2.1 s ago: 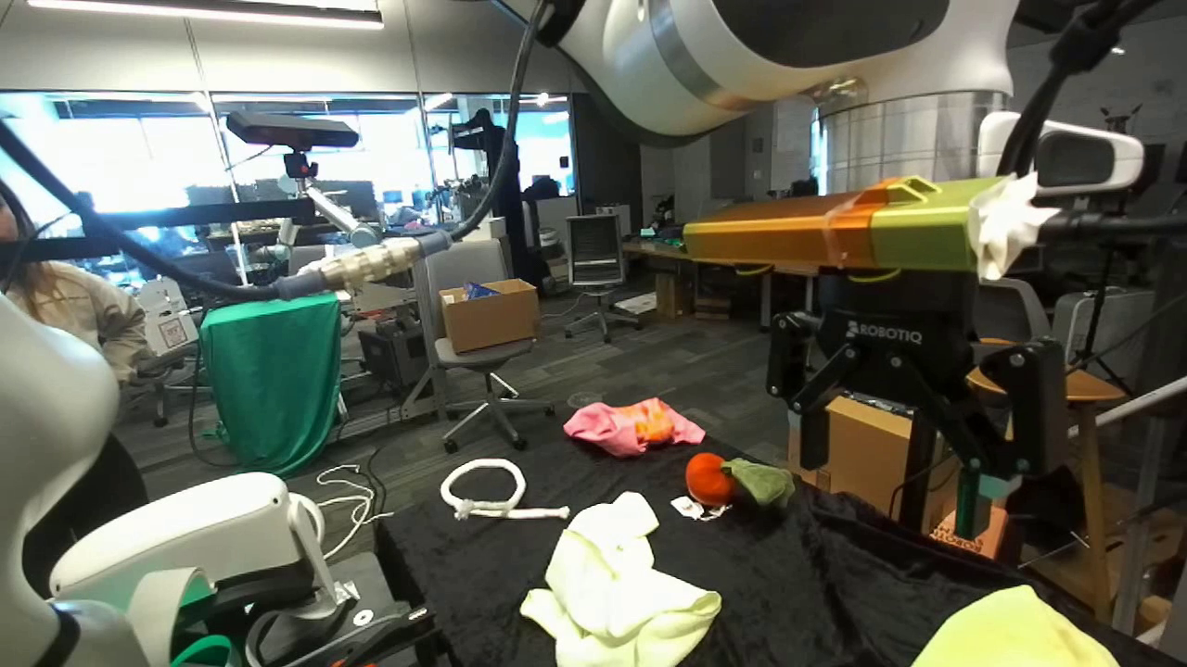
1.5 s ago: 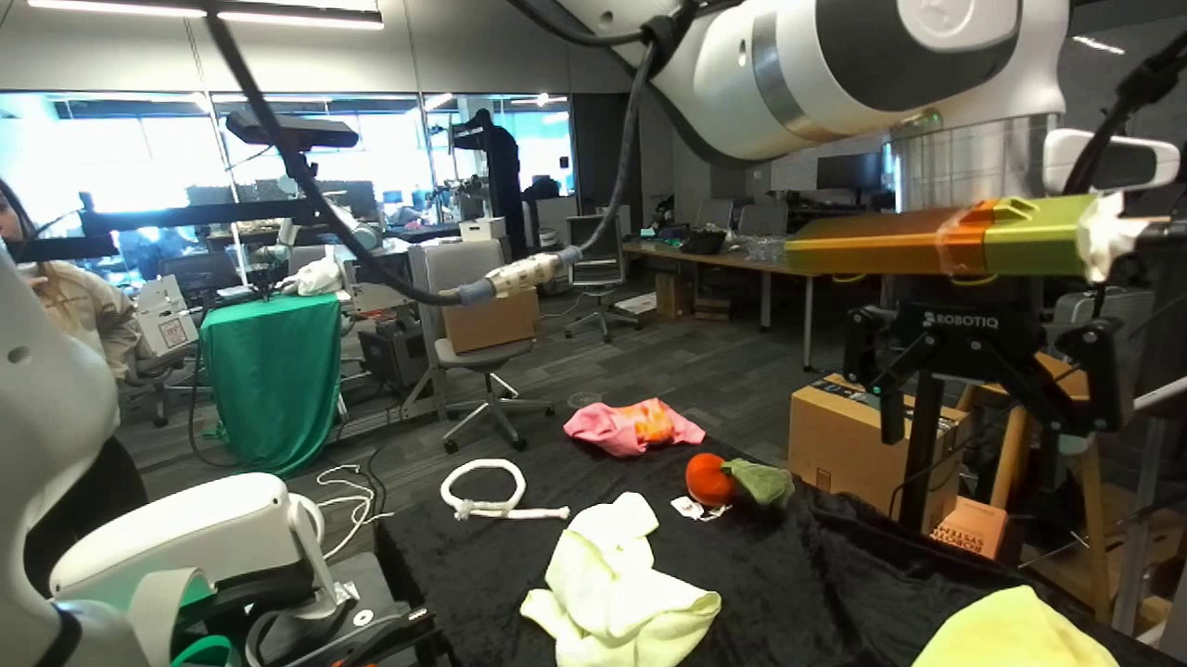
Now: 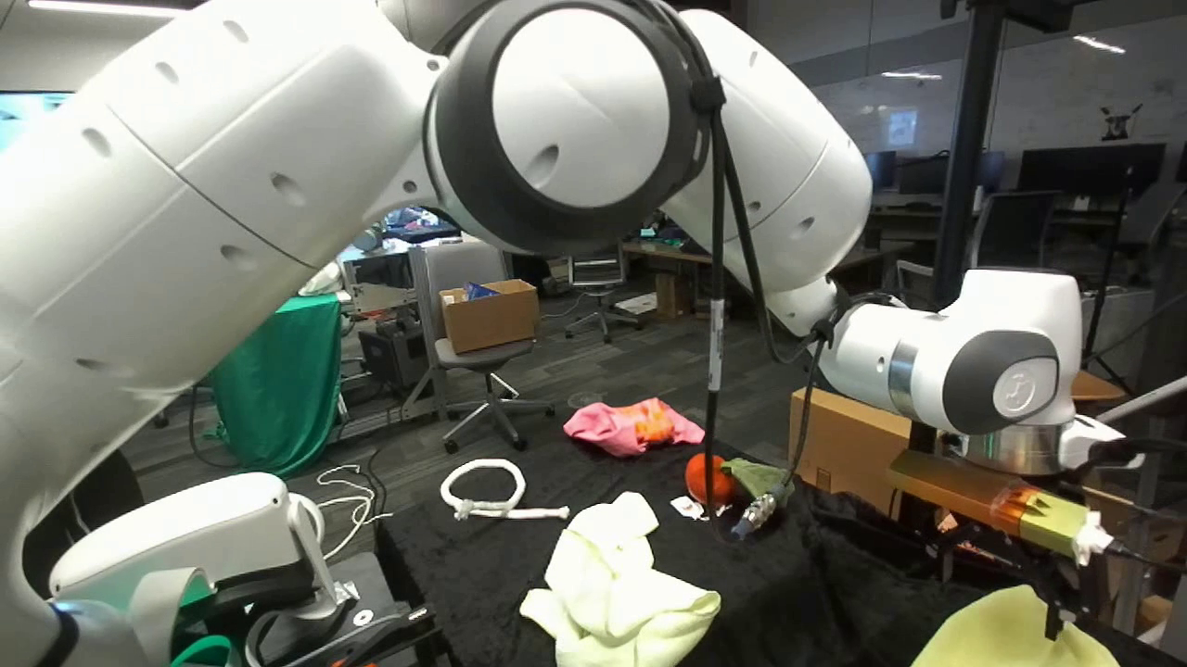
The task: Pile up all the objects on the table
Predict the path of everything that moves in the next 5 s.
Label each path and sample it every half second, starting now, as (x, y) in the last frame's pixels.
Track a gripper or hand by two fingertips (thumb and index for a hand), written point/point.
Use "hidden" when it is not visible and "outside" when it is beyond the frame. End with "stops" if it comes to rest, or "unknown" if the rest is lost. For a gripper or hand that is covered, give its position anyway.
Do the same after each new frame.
yellow cloth: (1016, 645) (1016, 645) (1016, 645) (1016, 650) (1016, 657) (1018, 658) (1023, 652) (1041, 647) (1035, 643) (1004, 636) (934, 631)
gripper: (1054, 634)/(951, 584) (1048, 658)/(949, 606) outside/(956, 614) outside/(977, 630) (1031, 665)/(1012, 655) (1021, 655)/(1012, 650) (1031, 634)/(1022, 629) (1062, 614)/(1051, 610) (1071, 606)/(1058, 601) (1035, 593)/(1020, 587) (964, 576)/(950, 570)

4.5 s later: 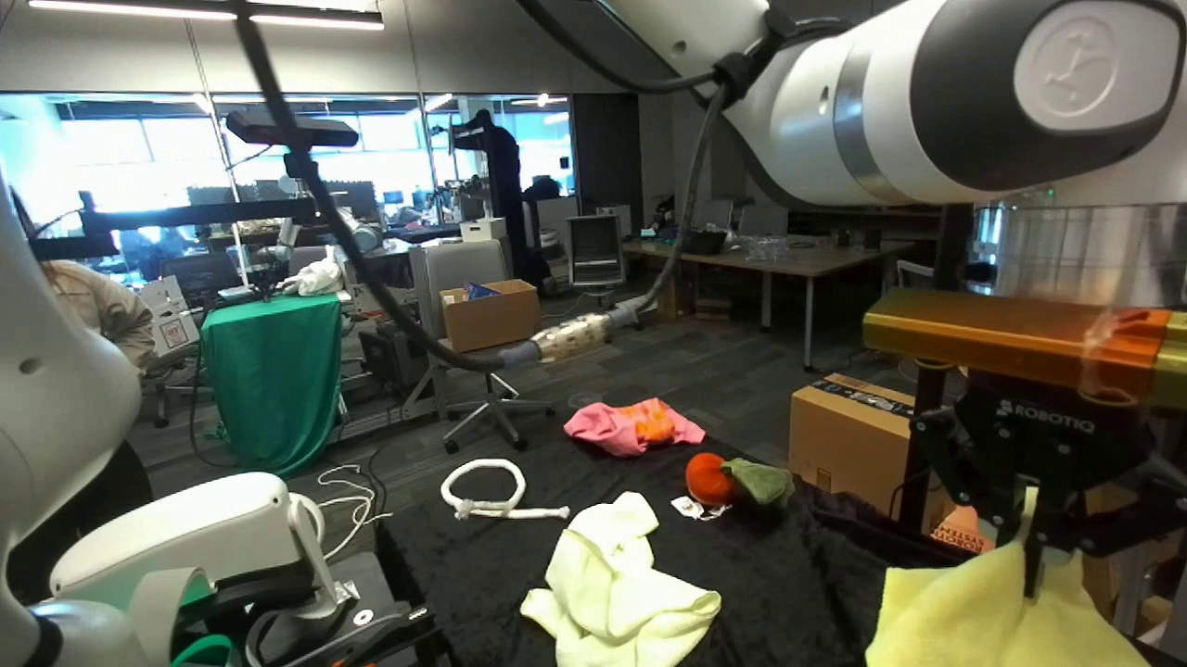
yellow cloth: (1002, 636) (929, 631) (866, 652) (872, 663) hidden hidden hidden hidden hidden hidden hidden
human hand on the left: outside outside outside outside outside (67, 271)/(109, 276) (119, 277)/(163, 281) (157, 290)/(200, 290) (193, 304)/(234, 300) (198, 319)/(236, 316) (200, 332)/(235, 331)
gripper: (1032, 592)/(1017, 585) (957, 577)/(943, 571) (892, 622)/(879, 616) outside outside/(810, 639) (886, 589)/(769, 560) (792, 482)/(709, 480) (745, 442)/(677, 450) (729, 421)/(670, 429) (729, 436)/(676, 439) (737, 456)/(688, 455)

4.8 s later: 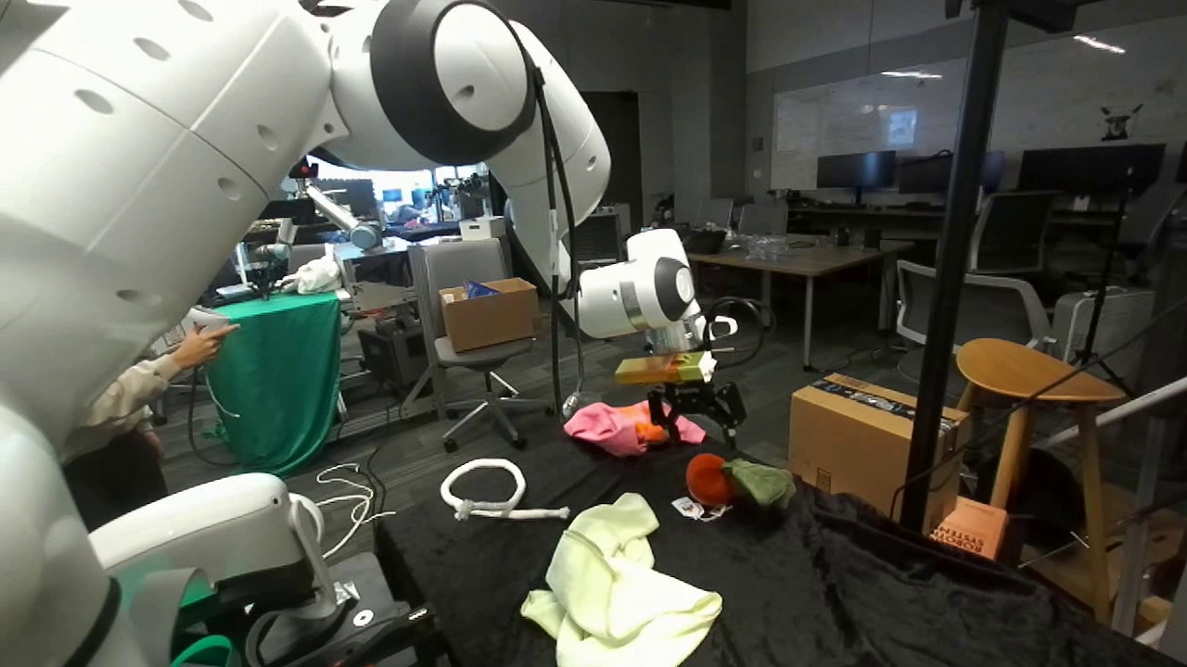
orange plush vegetable with green leaves: (733, 482) (735, 484) (739, 488) (741, 491) (745, 496) (749, 501) (759, 507) (775, 521) (807, 564) (831, 626) (824, 663)
human hand on the right: outside outside (158, 450)/(169, 460) (160, 451)/(171, 462) (162, 454)/(174, 465) (164, 456)/(177, 467) (169, 459)/(182, 470) (174, 459)/(187, 470) stops
gripper: (731, 448)/(681, 448) (746, 467)/(698, 465) (751, 477)/(703, 472) (748, 480)/(701, 474) (742, 488)/(706, 482) (735, 496)/(724, 494) (747, 500)/(740, 499) (760, 502)/(751, 500) (793, 544)/(783, 541) (823, 619)/(812, 613) outside

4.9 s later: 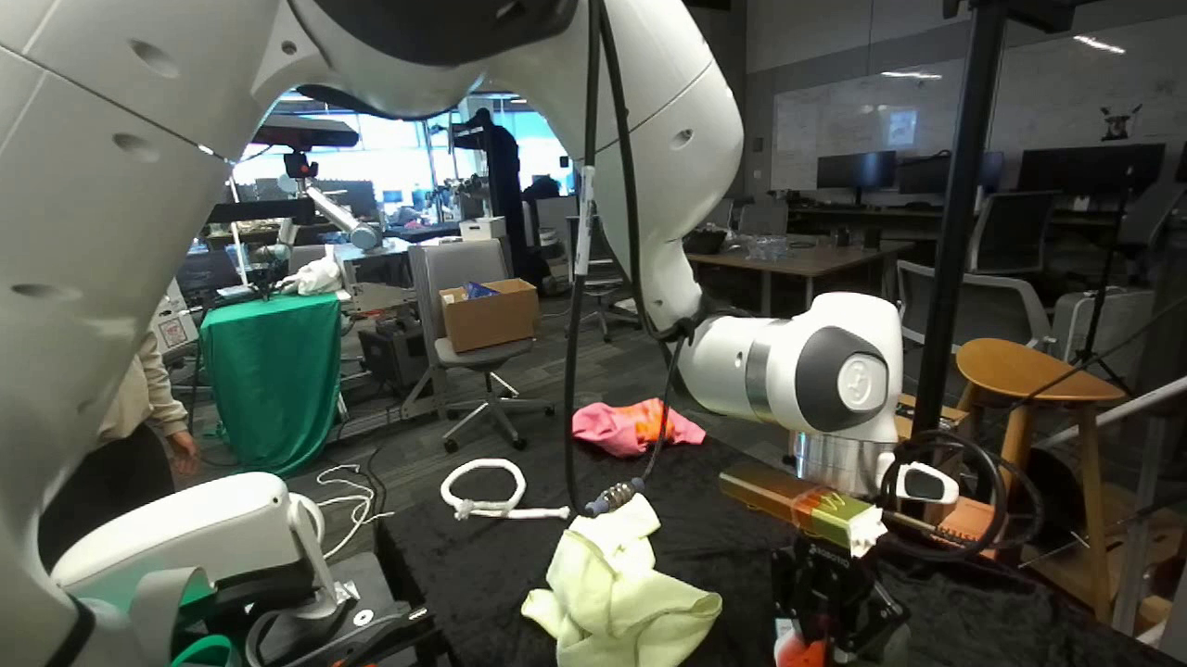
human hand on the left: outside outside outside outside outside (135, 274)/(178, 283) (185, 276)/(223, 285) (199, 285)/(235, 291) (207, 287)/(240, 290) (213, 288)/(245, 290) (219, 290)/(248, 290)
human hand on the right: (180, 463)/(191, 474) (177, 462)/(190, 473) (176, 461)/(189, 472) (176, 461)/(189, 472) (173, 462)/(185, 473) (159, 465)/(168, 478) stops
gripper: outside outside outside outside/(775, 649) (857, 648)/(777, 603) (822, 527)/(746, 519) (759, 439)/(695, 449) (722, 408)/(665, 422) (687, 408)/(636, 422) (676, 386)/(629, 402) (661, 390)/(615, 399)

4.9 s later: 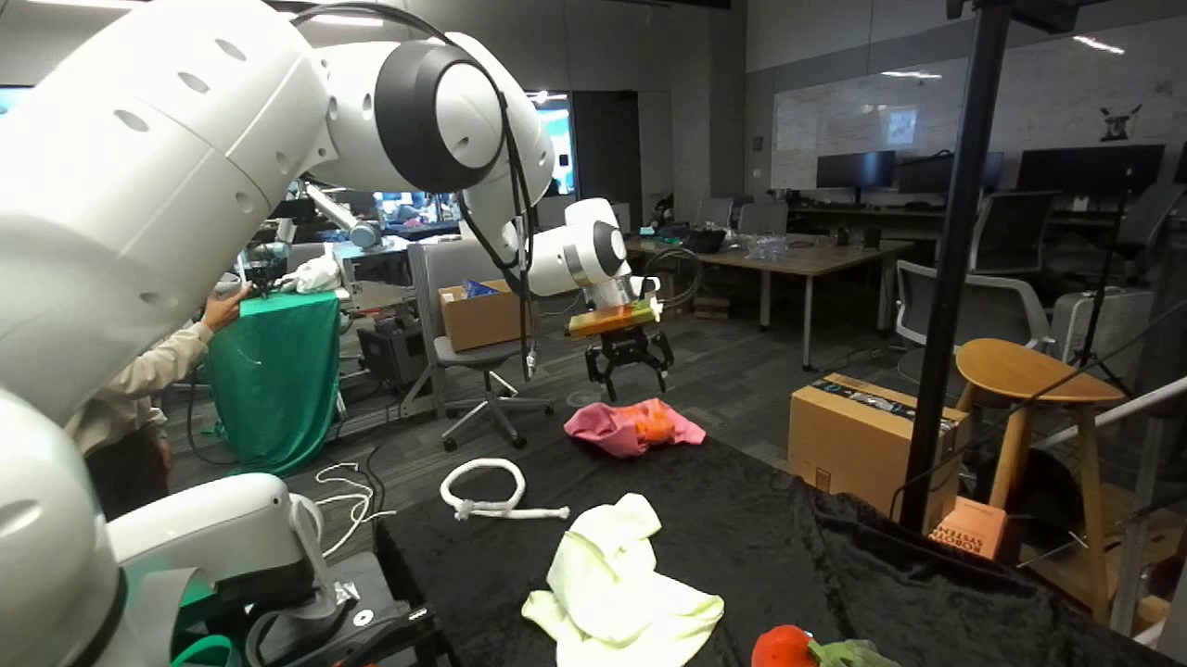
pink and orange cloth: (632, 426) (632, 426) (632, 426) (633, 426) (634, 427) (635, 428) (645, 427) (667, 423) (703, 433) (781, 478) (835, 538)
human hand on the left: (219, 289)/(249, 289) (222, 297)/(248, 296) (224, 305)/(247, 302) (226, 311)/(247, 308) outside outside outside outside (143, 228)/(169, 232) outside outside
human hand on the right: (156, 467)/(165, 480) (154, 465)/(164, 478) (153, 463)/(164, 476) (152, 461)/(163, 474) (154, 462)/(165, 475) (155, 463)/(166, 476) (155, 465)/(165, 478) (152, 468)/(161, 483) (148, 473)/(156, 489) (141, 481)/(150, 496) (138, 486)/(148, 499)
gripper: (664, 389)/(618, 398) (651, 407)/(608, 408) (635, 425)/(594, 423) (637, 427)/(597, 425) (639, 441)/(620, 440) (638, 442)/(636, 442) (652, 427)/(650, 427) (670, 389)/(668, 390) (715, 372)/(713, 372) (795, 408)/(792, 409) (865, 483)/(860, 483)

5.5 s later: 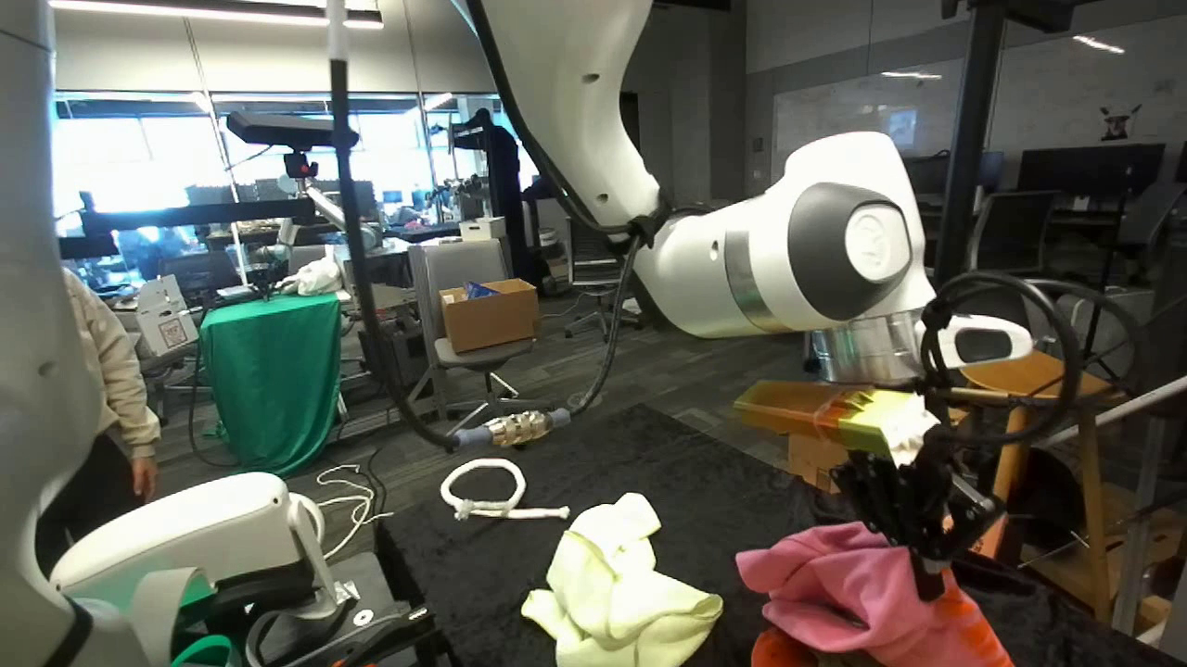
pink and orange cloth: (874, 600) (865, 615) (857, 630) stops
human hand on the left: outside outside outside outside outside outside outside (78, 274)/(130, 289) (93, 291)/(148, 293) (111, 309)/(155, 315) (126, 324)/(161, 333)
human hand on the right: (135, 489)/(146, 500) (136, 489)/(147, 500) (137, 489)/(148, 500) (137, 489)/(148, 500) (136, 489)/(147, 500) (136, 489)/(147, 500) (139, 489)/(150, 500) (147, 480)/(158, 491) (160, 469)/(169, 482) (165, 467)/(175, 479) (171, 465)/(180, 476)
gripper: (933, 595)/(927, 592) outside outside outside outside outside outside/(802, 654) (841, 573)/(746, 565) (698, 509)/(628, 503) (637, 499)/(578, 478) (623, 520)/(570, 489)

